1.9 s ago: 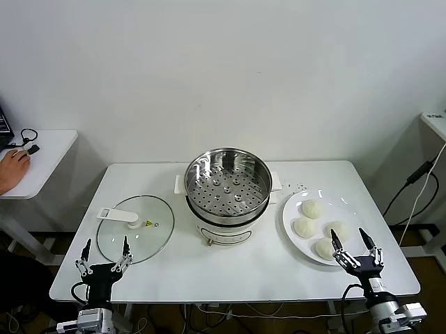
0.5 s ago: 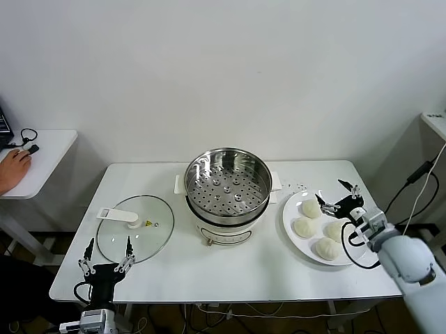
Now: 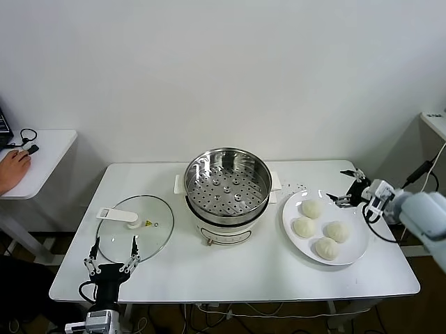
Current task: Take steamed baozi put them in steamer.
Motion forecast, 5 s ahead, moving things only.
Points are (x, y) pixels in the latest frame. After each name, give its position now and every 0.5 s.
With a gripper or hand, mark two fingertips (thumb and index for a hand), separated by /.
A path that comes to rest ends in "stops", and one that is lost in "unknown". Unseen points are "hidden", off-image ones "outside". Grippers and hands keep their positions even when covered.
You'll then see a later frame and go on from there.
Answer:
white baozi: (311, 208) (311, 208) (311, 208) (311, 208) (311, 208) (311, 208) (311, 208) (311, 208) (311, 204) (309, 188) (299, 155)
robot's left gripper: (99, 237)/(134, 236) (109, 235)/(142, 235) (113, 235)/(147, 235) (115, 235)/(148, 235) (115, 235)/(148, 236) stops
robot's right gripper: (343, 171)/(330, 194) (343, 185)/(340, 210) (328, 189)/(332, 213) (324, 190)/(332, 212) (317, 192)/(324, 213) (311, 195)/(318, 216) (312, 198)/(317, 219) (311, 198)/(316, 218) (311, 200)/(315, 214) (306, 175)/(313, 189) (291, 141)/(304, 154)

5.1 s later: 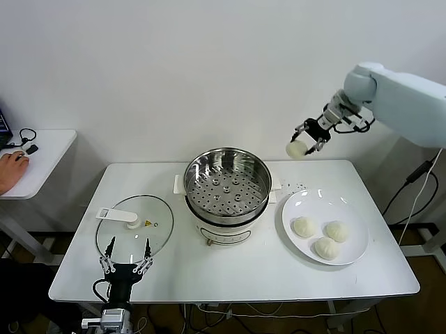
white baozi: (297, 149) (263, 147) (236, 154) (222, 166) (221, 167) (223, 169) stops
robot's right gripper: (286, 137)/(299, 150) (248, 138)/(264, 148) (224, 151)/(240, 159) (214, 163)/(229, 170) (214, 163)/(230, 170) (212, 158)/(234, 168) (218, 149)/(240, 160) (233, 138)/(256, 150) (254, 135)/(277, 148) (271, 144)/(294, 159) (288, 154)/(310, 172)

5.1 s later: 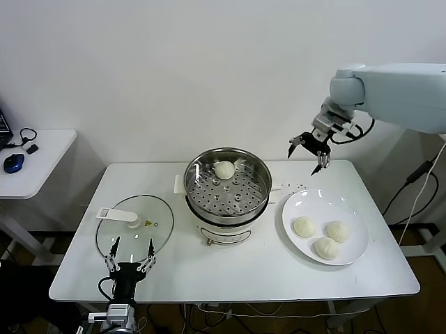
white baozi: (305, 227) (305, 227) (305, 227) (305, 227) (305, 227) (304, 227) (304, 226) (303, 227) (303, 227) (304, 225) (306, 217)
robot's right gripper: (291, 157)/(312, 176) (301, 175)/(315, 197) (307, 190)/(315, 213) (307, 203)/(315, 225) (307, 210)/(315, 233) (305, 214)/(312, 236) (303, 214)/(310, 236) (301, 214)/(308, 235) (302, 217)/(308, 235) (302, 217)/(308, 233) (304, 207)/(310, 223)

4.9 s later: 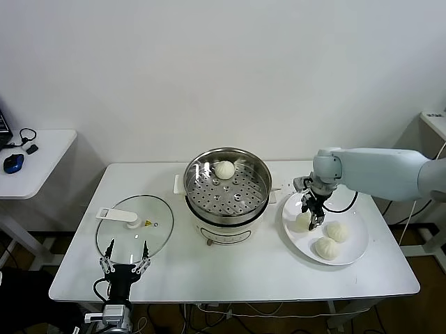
white baozi: (305, 221) (307, 199) (281, 172) (243, 165) (218, 173) (209, 181) (205, 186) stops
robot's right gripper: (303, 211)/(310, 226) (303, 187)/(311, 203) (277, 157)/(284, 174) (236, 156)/(242, 173) (208, 166)/(214, 182) (202, 175)/(207, 190) (200, 173)/(208, 194) (212, 166)/(221, 187) (252, 158)/(263, 180) (294, 172)/(306, 195) (317, 198)/(330, 222)

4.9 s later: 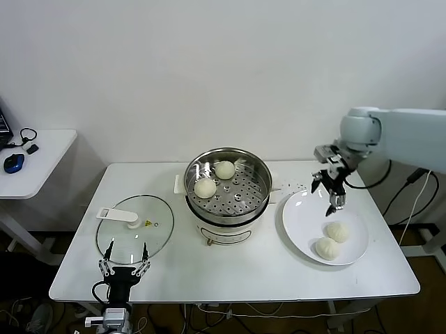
white baozi: (327, 248) (327, 248) (327, 248) (327, 248) (327, 248) (326, 247) (326, 246) (317, 229) (303, 202) (289, 174) (252, 180)
robot's right gripper: (314, 193)/(327, 216) (327, 215)/(340, 240) (327, 229)/(339, 254) (324, 233)/(335, 257) (322, 235)/(333, 258) (321, 235)/(330, 255) (322, 237)/(329, 253) (320, 229)/(330, 244) (312, 193)/(324, 208) (280, 165)/(296, 177) (239, 174)/(260, 181)

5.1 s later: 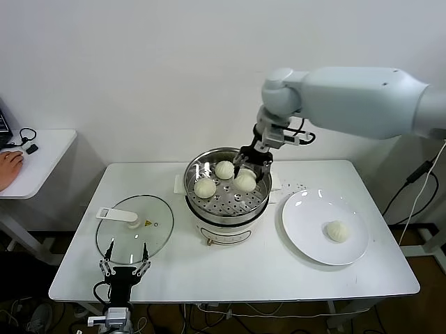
white baozi: (245, 182) (229, 196) (226, 203) stops
human hand: (10, 152)/(22, 152) (8, 152)/(20, 152) (14, 150)/(25, 152) (13, 151)/(26, 152) (13, 152)/(26, 152) (14, 151)/(27, 152) (15, 151)/(26, 153) (14, 152)/(25, 154) (16, 151)/(26, 154) stops
robot's right gripper: (234, 177)/(254, 183) (219, 193)/(239, 195) (216, 200)/(235, 201) (214, 195)/(241, 198) (228, 182)/(256, 187) (259, 171)/(287, 182) (307, 179)/(329, 199) (334, 198)/(350, 220) (336, 207)/(351, 230) (334, 214)/(347, 236) (333, 217)/(345, 238)

